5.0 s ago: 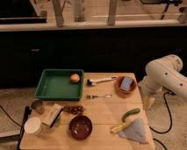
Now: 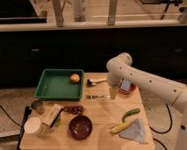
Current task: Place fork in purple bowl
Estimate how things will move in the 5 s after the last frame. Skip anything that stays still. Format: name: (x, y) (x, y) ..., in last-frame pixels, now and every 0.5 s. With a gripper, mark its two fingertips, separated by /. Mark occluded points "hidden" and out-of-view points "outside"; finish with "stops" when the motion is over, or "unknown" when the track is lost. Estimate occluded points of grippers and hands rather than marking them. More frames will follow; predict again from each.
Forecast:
metal fork: (99, 97) (99, 97) (100, 97) (100, 97) (100, 97) (101, 97) (101, 97) (101, 98) stops
robot's right gripper: (112, 99)/(108, 82) (109, 99)/(106, 83) (107, 101)/(104, 85) (105, 103)/(104, 87) (103, 105)/(102, 89) (103, 106)/(102, 90) (103, 104)/(103, 92) (104, 100)/(104, 97) (106, 96)/(106, 95) (108, 97)/(107, 95) (107, 99)/(107, 97)

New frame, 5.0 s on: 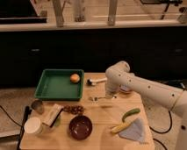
metal fork: (103, 98) (101, 100) (99, 102) (98, 104) (96, 106) (95, 108) (93, 110) (91, 113) (90, 115) (88, 117) (86, 119)
robot's right gripper: (107, 99)/(107, 97) (107, 101)/(106, 99) (105, 102)/(105, 100) (104, 105)/(103, 101) (103, 106)/(102, 104) (101, 107)/(101, 106) (100, 109)/(99, 108) (98, 112)/(97, 111) (95, 115)/(94, 114) (93, 117)/(92, 115) (93, 120)/(90, 114)

